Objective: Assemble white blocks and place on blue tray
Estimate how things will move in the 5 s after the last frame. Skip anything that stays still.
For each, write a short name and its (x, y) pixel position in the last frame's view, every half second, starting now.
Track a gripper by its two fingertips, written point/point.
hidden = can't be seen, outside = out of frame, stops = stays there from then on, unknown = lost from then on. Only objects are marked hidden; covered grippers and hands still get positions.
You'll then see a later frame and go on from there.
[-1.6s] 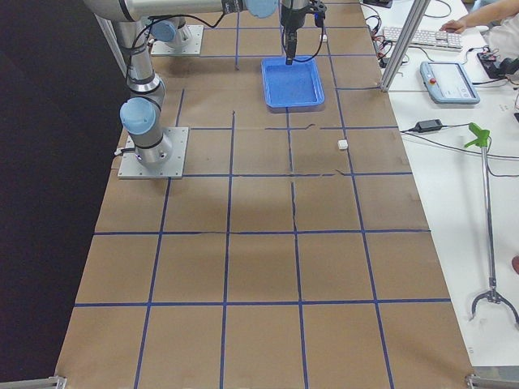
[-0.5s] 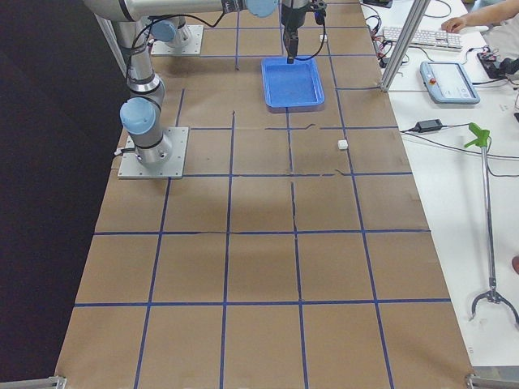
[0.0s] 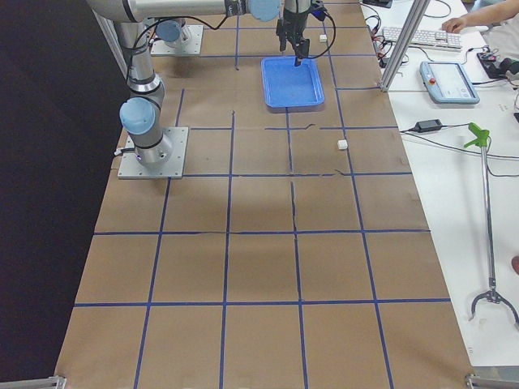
white block: (323, 38) hidden hidden (323, 38) (323, 38) (323, 38) (313, 47) (293, 66) (288, 74) (287, 78) (287, 80)
robot's left gripper: outside/(292, 0) (320, 14)/(321, 23) (322, 31)/(323, 41) (323, 34)/(323, 43) (324, 37)/(324, 41) (326, 34)/(326, 37) (317, 54)/(314, 58) (294, 68)/(288, 70) (291, 75)/(284, 76) (291, 81)/(284, 81) (296, 77)/(281, 78)
robot's right gripper: (284, 52)/(297, 66) (288, 66)/(310, 74) (312, 86)/(337, 88) (339, 110)/(363, 109) (340, 126)/(363, 127) (333, 136)/(355, 135) (332, 142)/(352, 138) (330, 145)/(350, 142) (335, 144)/(344, 142) (338, 139)/(346, 138) (330, 126)/(339, 125)

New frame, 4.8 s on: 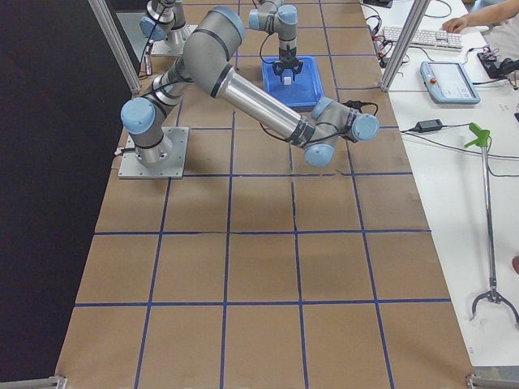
robot's left gripper: (292, 81)/(283, 81) (295, 58)/(276, 59) (274, 6)/(256, 11) outside outside outside outside stops
robot's right gripper: (336, 131)/(344, 130) (315, 117)/(324, 117) (298, 102)/(306, 102) (294, 80)/(301, 80) (291, 80)/(298, 80) (288, 84)/(295, 84) stops

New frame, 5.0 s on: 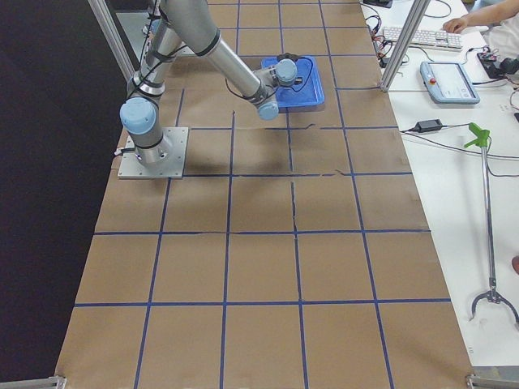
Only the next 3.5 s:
robot's right gripper: (284, 84)/(291, 84) (283, 84)/(290, 84) (283, 84)/(290, 84) (281, 84)/(292, 84) (282, 81)/(296, 82) (289, 78)/(307, 81) (293, 73)/(312, 80) (289, 65)/(304, 77)

